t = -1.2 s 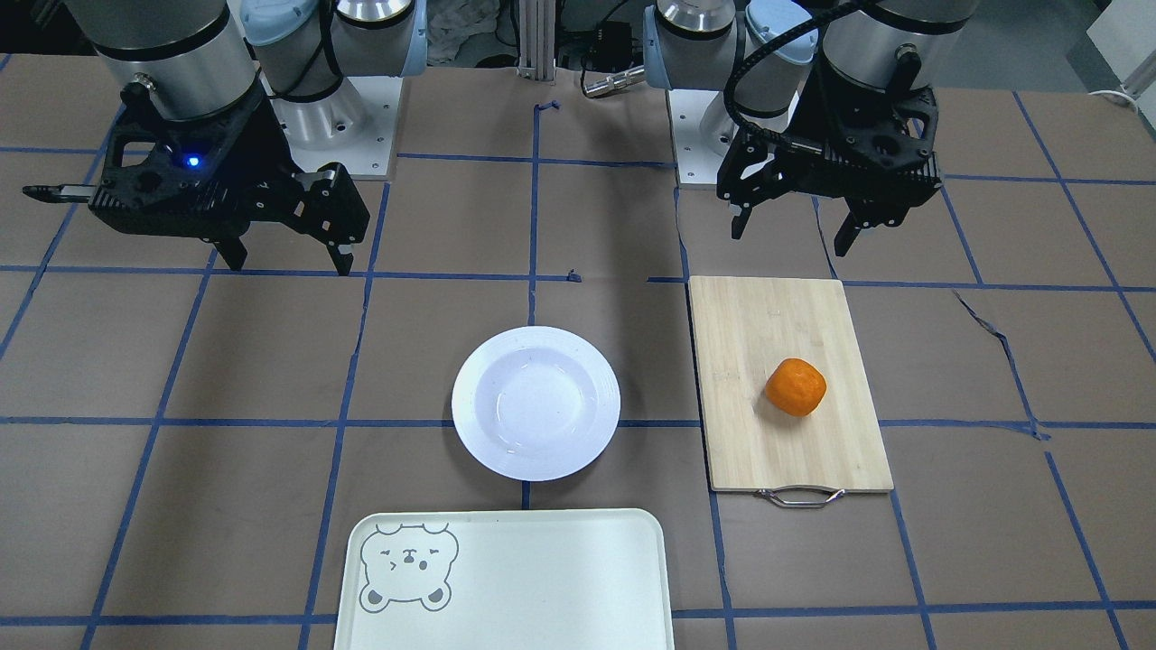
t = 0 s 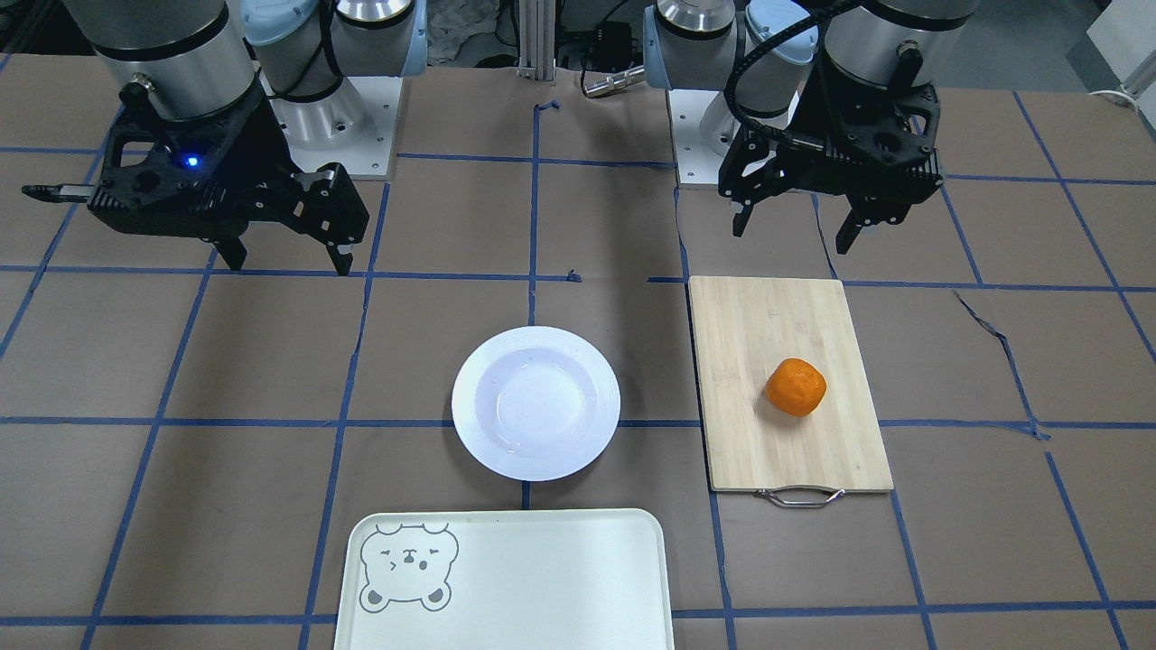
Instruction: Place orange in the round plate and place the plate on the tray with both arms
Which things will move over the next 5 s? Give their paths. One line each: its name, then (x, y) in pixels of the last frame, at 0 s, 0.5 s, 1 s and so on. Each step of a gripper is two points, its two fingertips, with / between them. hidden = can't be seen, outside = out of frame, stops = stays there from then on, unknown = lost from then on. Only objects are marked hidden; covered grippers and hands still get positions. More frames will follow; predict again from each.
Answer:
orange fruit: (795, 386) (795, 386) (795, 386) (795, 386) (795, 386) (795, 386) (791, 387) (772, 389) (753, 390) (714, 390) (585, 377)
robot's left gripper: (834, 247)/(740, 231) (834, 247)/(740, 232) (833, 246)/(740, 231) (842, 262)/(750, 249) (856, 338)/(776, 333) (845, 381)/(777, 378) (830, 384)/(767, 382) (821, 381)/(765, 380) (829, 387)/(773, 388) (736, 373)/(681, 381) (608, 359)/(555, 375)

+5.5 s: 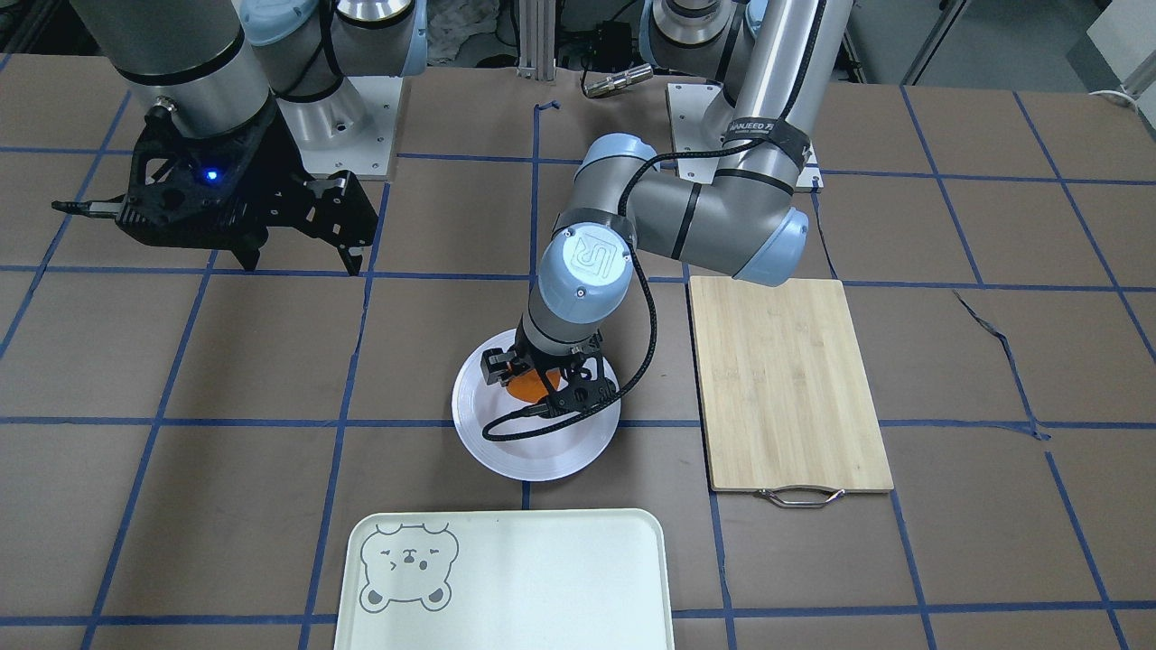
robot's left gripper: (557, 363)/(506, 379) (571, 363)/(508, 379) (667, 326)/(591, 331) (744, 251)/(656, 243) (770, 216)/(684, 206) (790, 224)/(703, 215) (796, 222)/(707, 214) stops
robot's right gripper: (354, 268)/(260, 265) (352, 270)/(258, 266) (350, 287)/(259, 283) (408, 340)/(332, 343) (459, 375)/(398, 383) (483, 390)/(427, 400) (487, 392)/(436, 402) (496, 393)/(457, 402) (500, 391)/(465, 399) (497, 392)/(470, 398) (484, 399)/(479, 400)

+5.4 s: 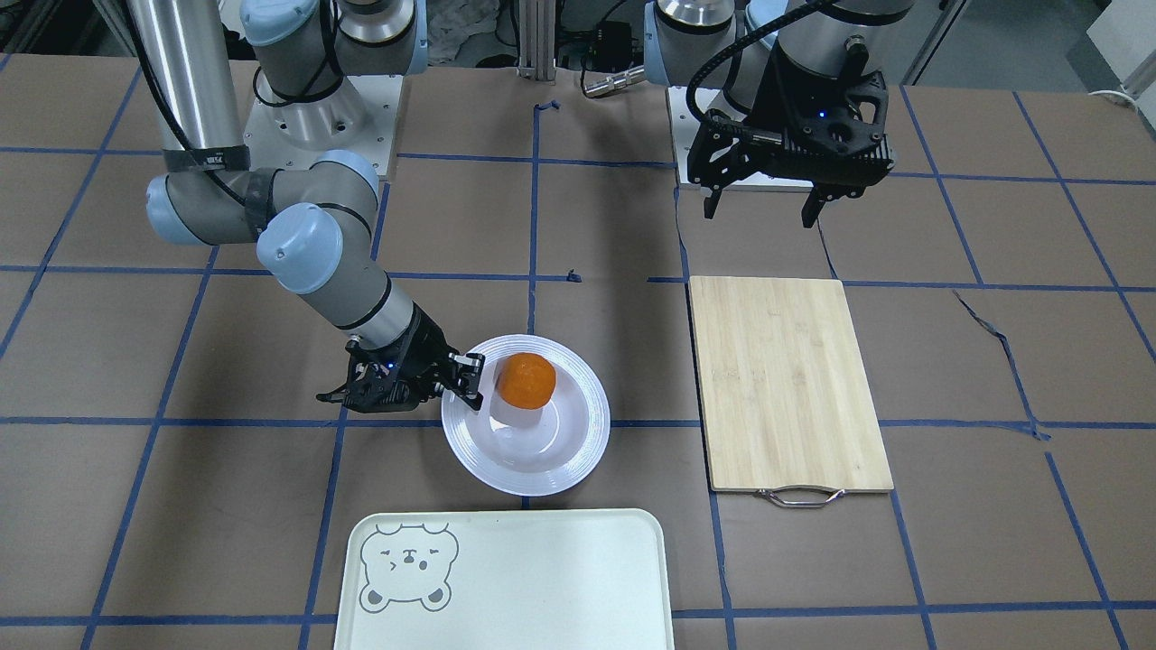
orange fruit: (526, 381) (521, 417) (516, 456) (514, 555) (514, 639) (531, 634) (548, 630) (531, 632) (523, 635) (518, 639) (515, 641)
white round plate: (526, 415) (499, 439) (473, 466) (469, 547) (469, 617) (488, 613) (508, 609) stops
robot's right gripper: (481, 405)/(478, 405) (460, 417)/(457, 417) (426, 445)/(424, 444) (403, 562)/(400, 561) (420, 618)/(417, 618) (447, 611)/(444, 610) (454, 603)/(450, 602) (438, 609)/(408, 603) (361, 568)/(300, 553) (299, 426)/(219, 408) (292, 295)/(198, 277)

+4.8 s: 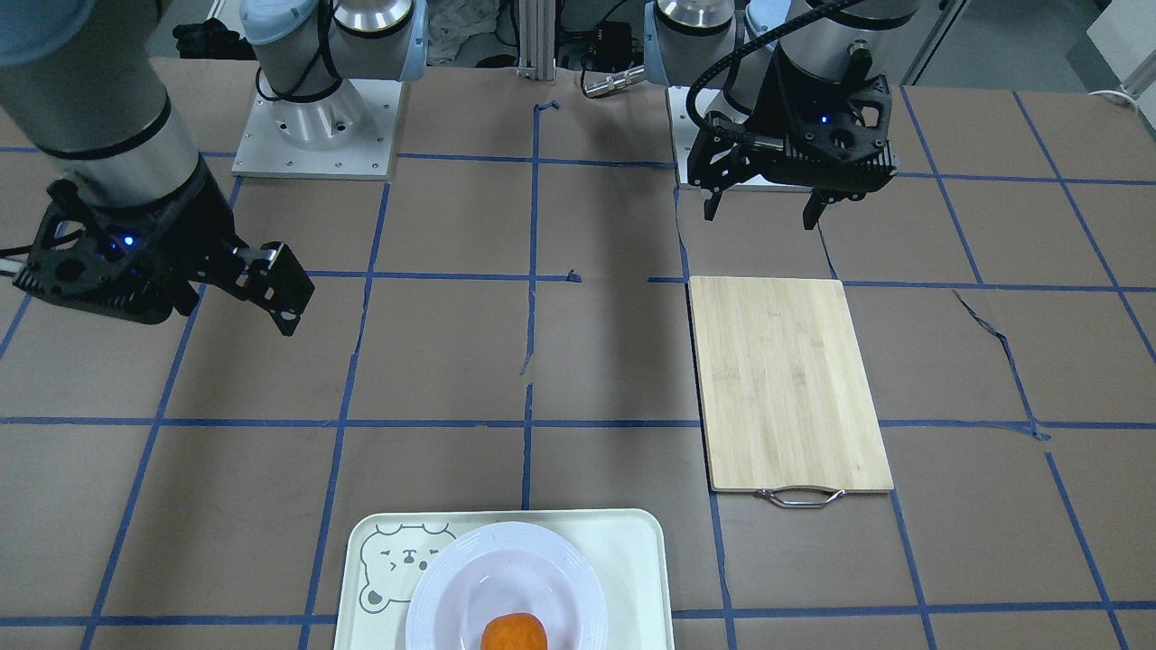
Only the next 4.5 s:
robot's right gripper: (289, 327)/(198, 309) (295, 268)/(200, 251) (299, 252)/(204, 237) (306, 245)/(211, 230) (308, 243)/(214, 228) stops

